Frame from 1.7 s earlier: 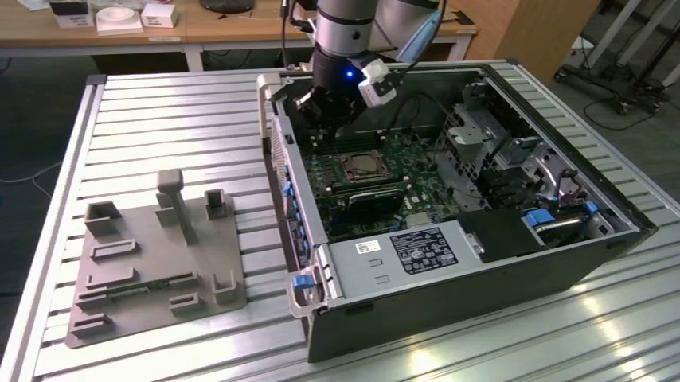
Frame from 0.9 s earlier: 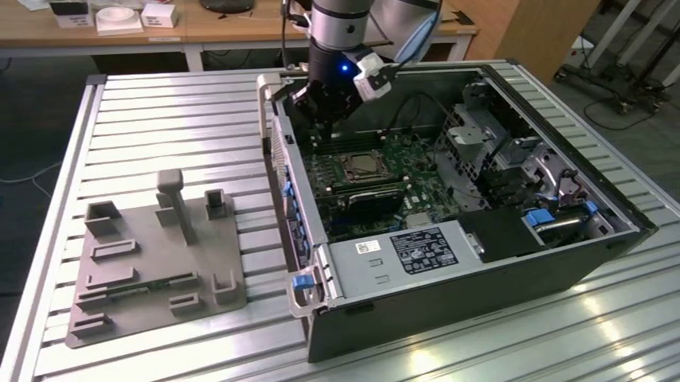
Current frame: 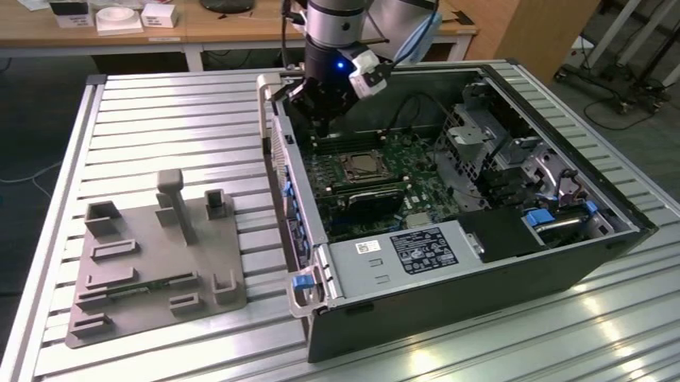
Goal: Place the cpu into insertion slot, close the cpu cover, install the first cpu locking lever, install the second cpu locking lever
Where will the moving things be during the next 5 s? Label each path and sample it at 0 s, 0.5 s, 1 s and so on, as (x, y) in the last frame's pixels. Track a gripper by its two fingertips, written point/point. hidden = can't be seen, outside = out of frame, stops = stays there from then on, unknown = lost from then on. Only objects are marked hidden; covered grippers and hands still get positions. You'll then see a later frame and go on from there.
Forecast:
metal cpu locking lever: (335, 143) (335, 143) (335, 143) (335, 143) (336, 142) (337, 142) (340, 141) (342, 140) (347, 141) (353, 143) (356, 144)
gripper: (323, 137)/(323, 137) (323, 136)/(323, 136) (324, 136)/(324, 136) (326, 135)/(326, 135) (328, 135)/(328, 135) (332, 135)/(332, 135) (335, 134)/(335, 134) (338, 133)/(338, 133) (341, 133)/(341, 133) stops

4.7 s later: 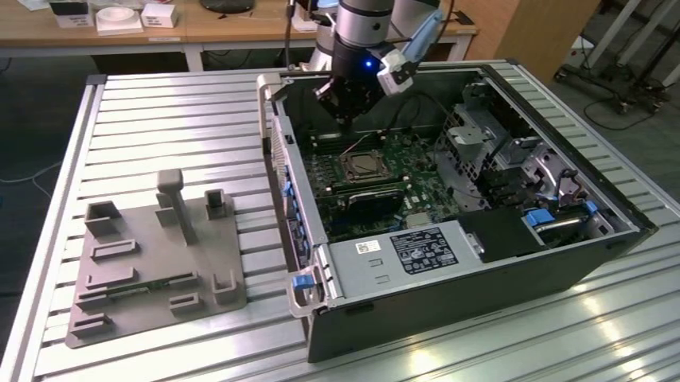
gripper: (345, 134)/(345, 134) (347, 134)/(347, 134) (349, 135)/(349, 135) (350, 136)/(350, 137) (350, 137)/(350, 137) (350, 137)/(350, 137) (351, 138)/(351, 138) (352, 139)/(352, 139) stops

